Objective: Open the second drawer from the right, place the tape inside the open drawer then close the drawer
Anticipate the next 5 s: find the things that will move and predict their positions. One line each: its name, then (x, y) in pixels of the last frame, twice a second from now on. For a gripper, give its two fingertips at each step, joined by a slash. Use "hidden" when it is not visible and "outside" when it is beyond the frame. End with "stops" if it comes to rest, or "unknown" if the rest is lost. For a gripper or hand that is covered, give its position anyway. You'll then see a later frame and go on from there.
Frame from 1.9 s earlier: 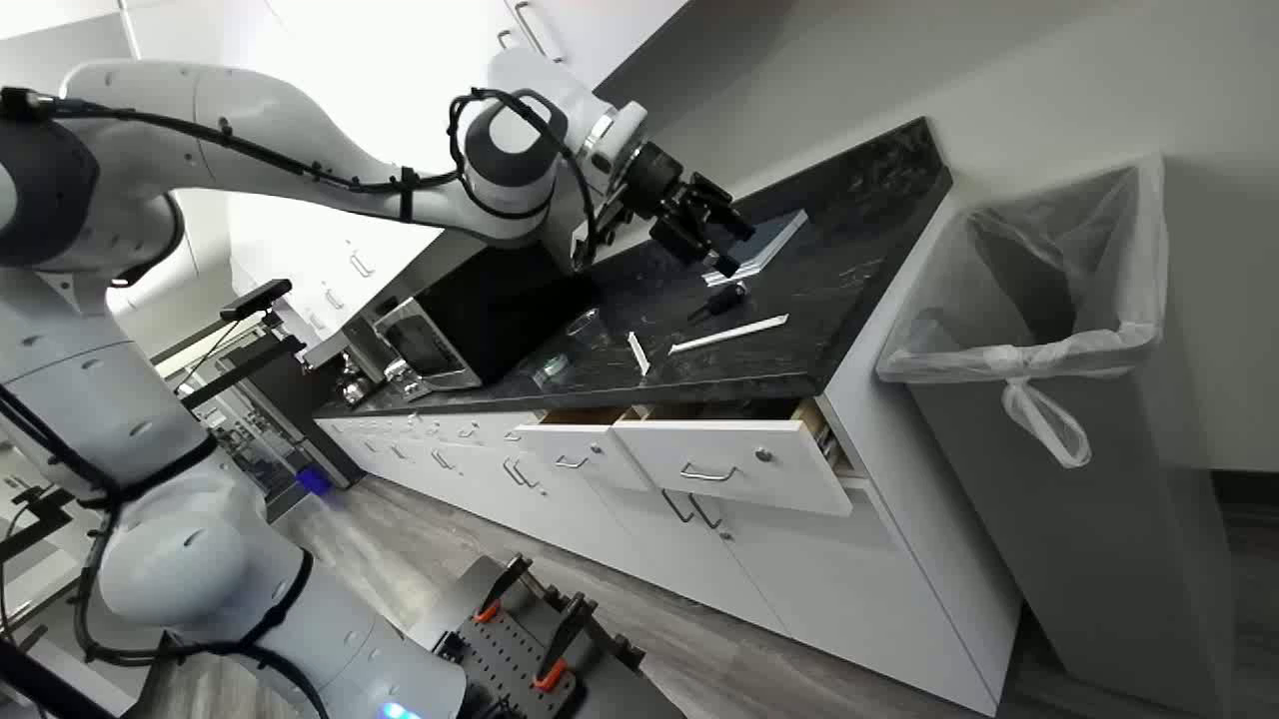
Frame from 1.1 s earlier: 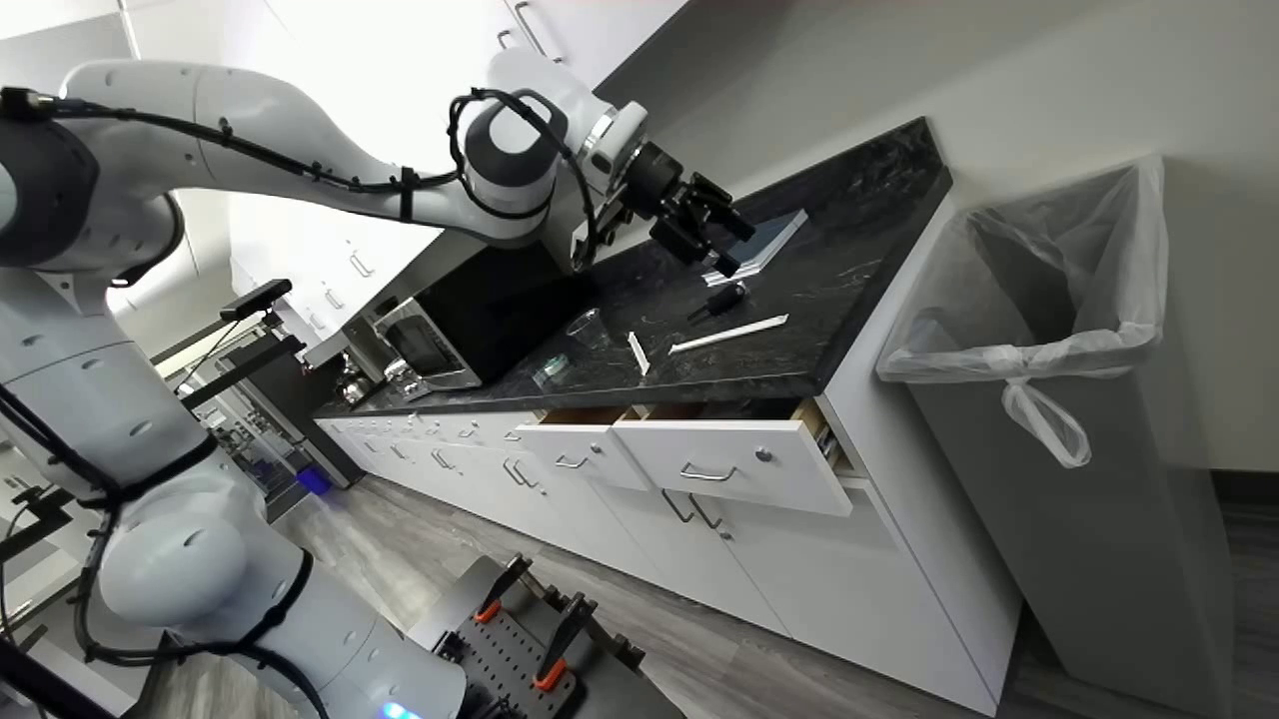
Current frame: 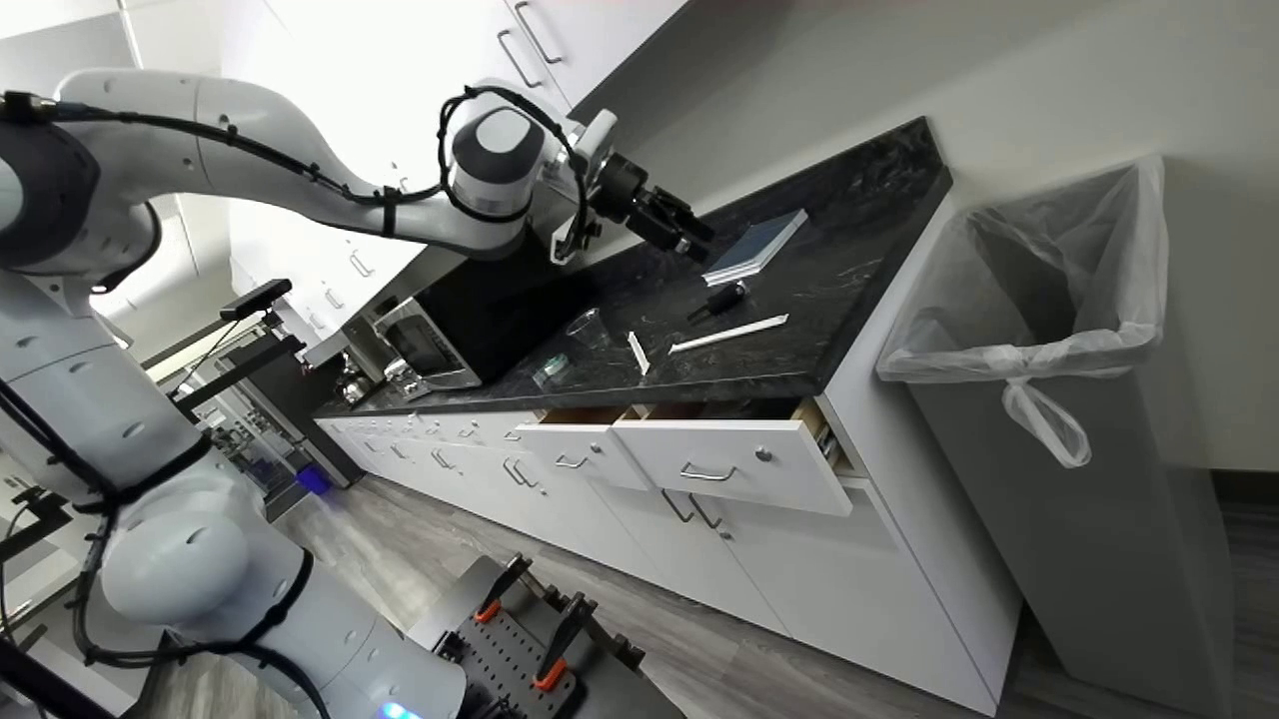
gripper: (706, 254)/(710, 237) (620, 263)/(616, 262) (623, 270)/(618, 268) (563, 308)/(549, 308) (501, 359)/(485, 365) (488, 396)/(470, 406) (484, 402)/(464, 414) (467, 440)/(452, 459) (488, 474)/(472, 499) (500, 478)/(483, 508) (500, 477)/(494, 513)

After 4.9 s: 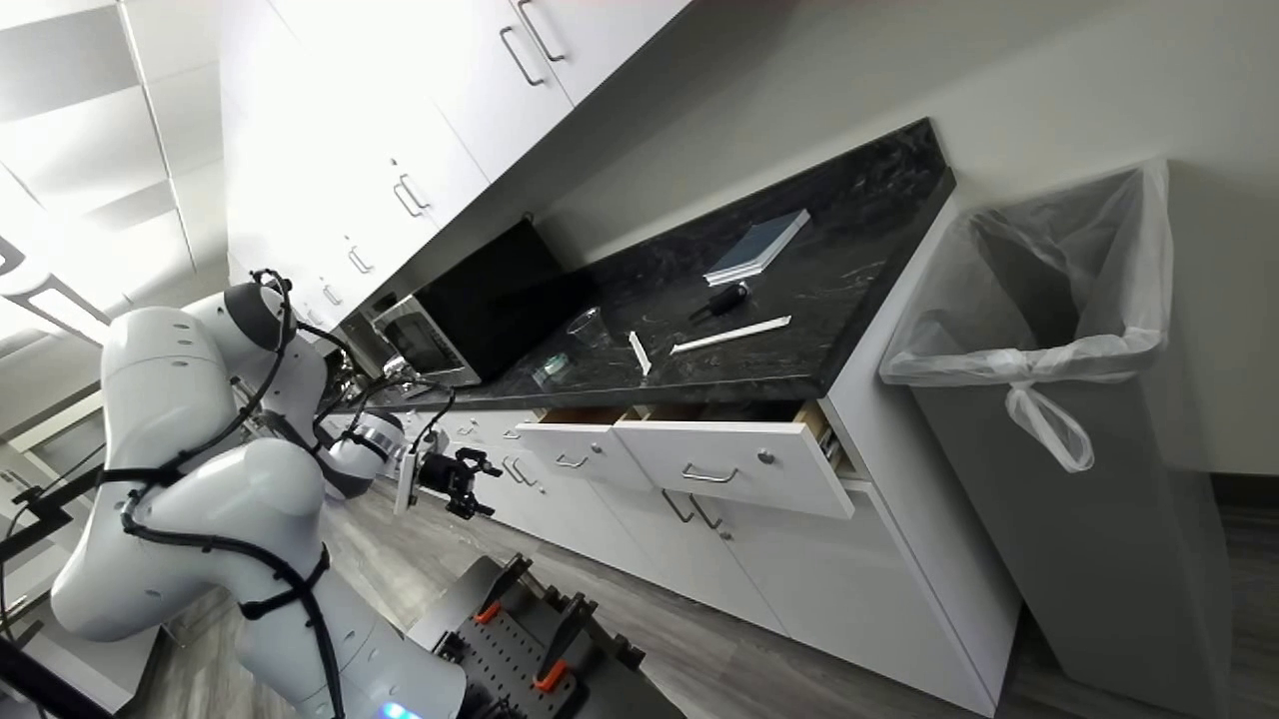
gripper: (500, 476)/(492, 511) (508, 471)/(510, 505) (516, 466)/(517, 502) (525, 471)/(533, 502) (542, 470)/(552, 501) (542, 452)/(555, 481) (549, 444)/(563, 472) (560, 450)/(568, 467) (563, 462)/(565, 467) (560, 465)/(563, 470) (545, 483)/(546, 488)

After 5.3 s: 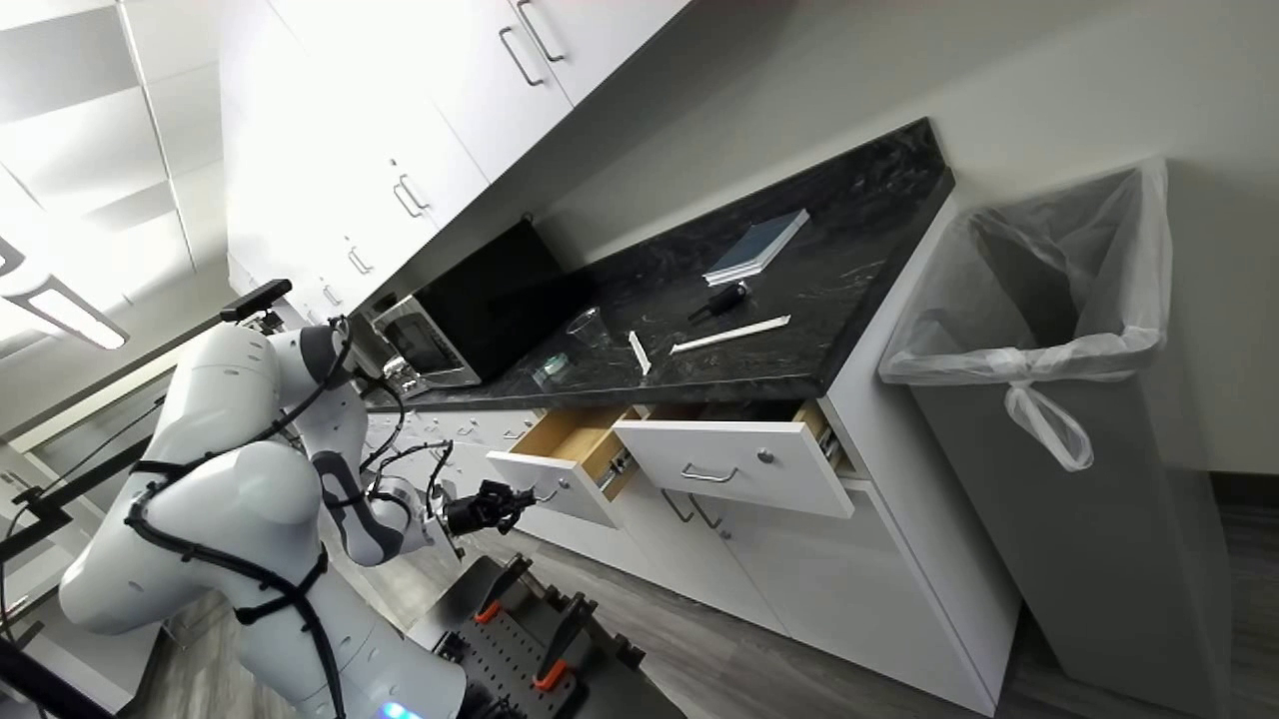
gripper: (533, 496)/(535, 501) (515, 514)/(518, 519) (494, 529)/(496, 534) (471, 532)/(476, 554) (448, 475)/(456, 507) (451, 462)/(459, 494) (466, 416)/(478, 439) (475, 369)/(484, 385) (480, 365)/(489, 376) (520, 338)/(518, 339) (520, 339)/(509, 331)

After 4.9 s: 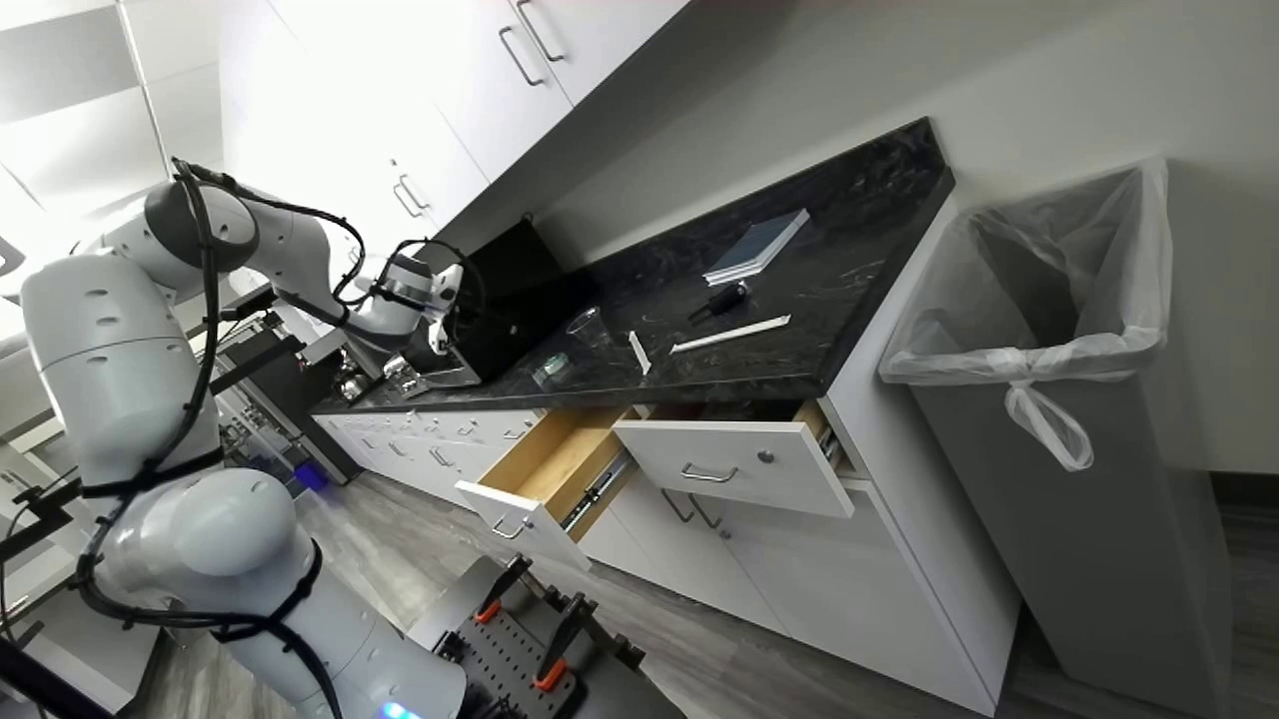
clear and green tape dispenser: (552, 367) (552, 367) (552, 367) (552, 367) (552, 367) (552, 367) (552, 367) (550, 367) (541, 365) (522, 368) (500, 375)
gripper: (525, 333)/(515, 328) (512, 360)/(505, 349) (520, 356)/(508, 353) (530, 355)/(518, 352) (555, 349)/(538, 351) (560, 352)/(540, 355) (561, 360)/(541, 363) (563, 361)/(545, 364) (562, 361)/(545, 364) (526, 351)/(515, 349) (504, 365)/(504, 356)

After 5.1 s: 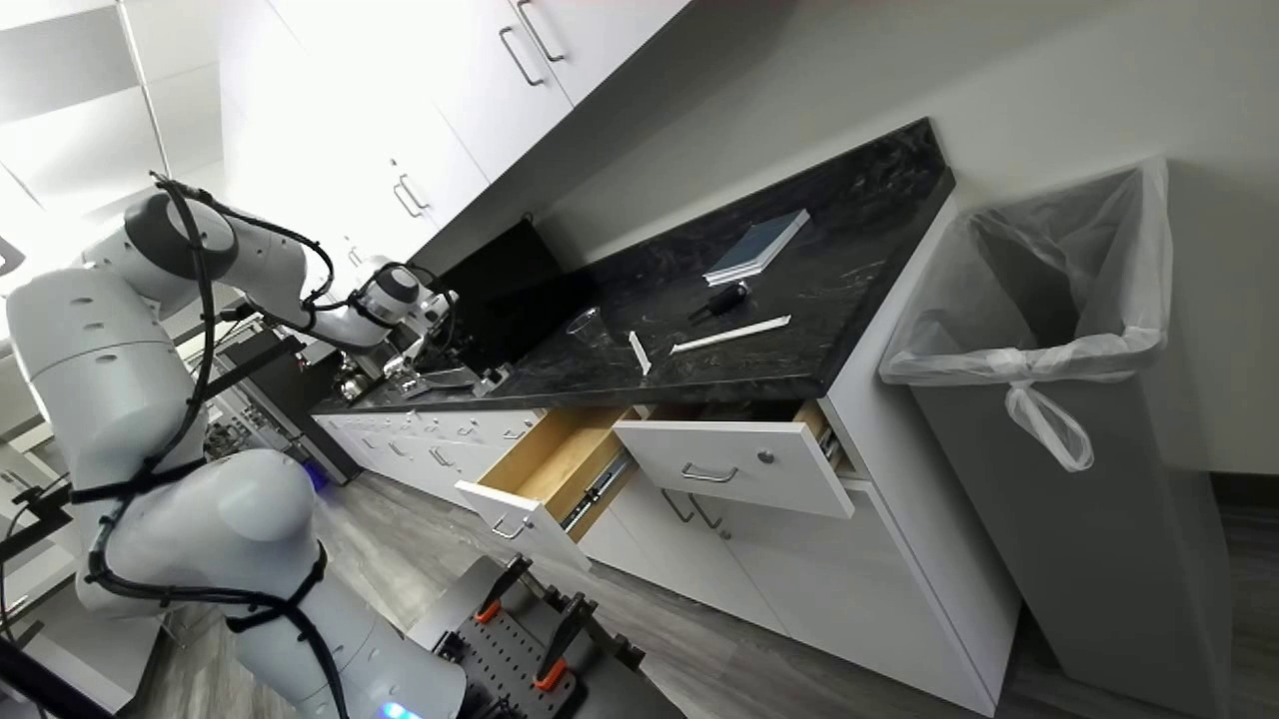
clear and green tape dispenser: (494, 377) (480, 392) (501, 408) (527, 436) (551, 459) (568, 458) stops
gripper: (500, 379)/(501, 371) (488, 393)/(491, 386) (509, 410)/(509, 396) (537, 443)/(536, 421) (554, 472)/(555, 450) (575, 466)/(576, 445) (574, 474)/(576, 454) (553, 464)/(554, 448) (487, 441)/(487, 431) (408, 468)/(408, 463) (406, 474)/(406, 469)

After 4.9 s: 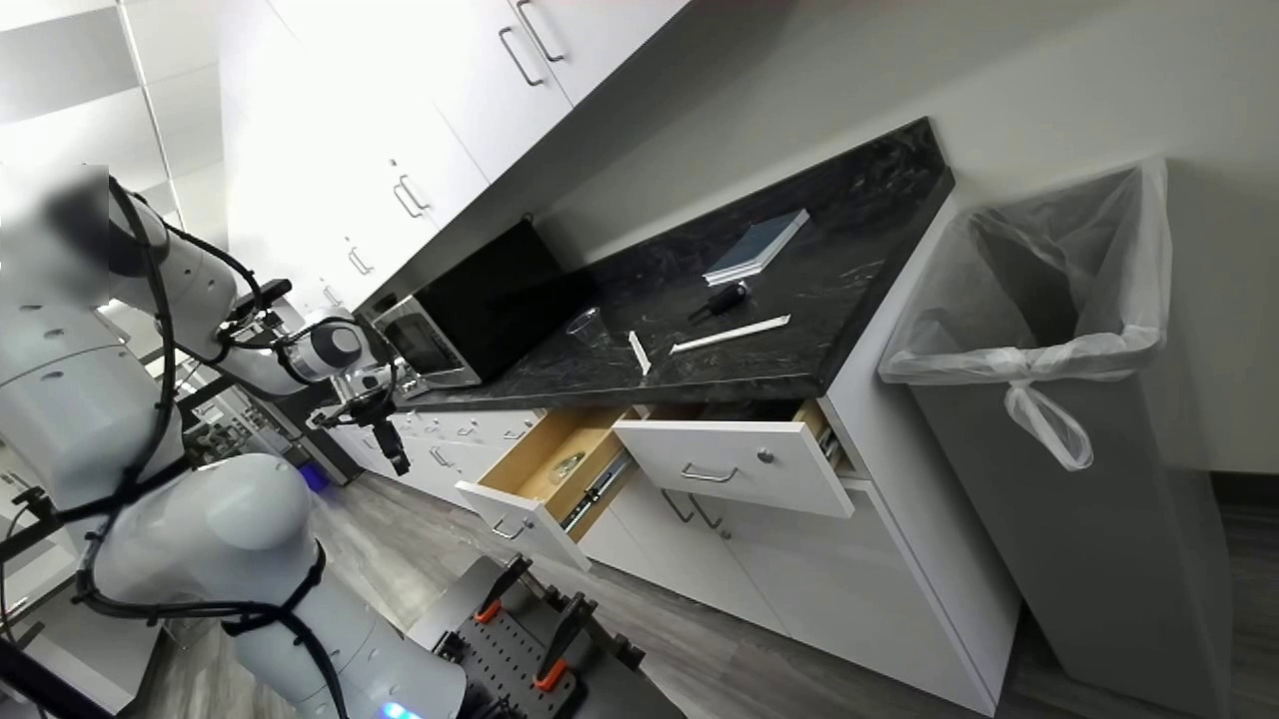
white wooden drawer: (552, 481) (552, 481) (552, 481) (552, 481) (552, 480) (558, 475) (568, 464) (577, 454) (584, 446) (590, 439) (594, 435)
clear and green tape dispenser: (566, 465) (566, 465) (566, 465) (566, 465) (567, 464) (577, 455) (594, 439) (606, 429) (611, 425) hidden hidden
gripper: (406, 472)/(406, 467) (400, 521)/(396, 521) (440, 533)/(436, 532) (453, 529)/(453, 529) (482, 508)/(481, 508) (498, 499)/(498, 499) (515, 481)/(515, 481) (535, 460)/(535, 460) (547, 451)/(547, 451) (564, 440)/(564, 440) (549, 438)/(549, 438)

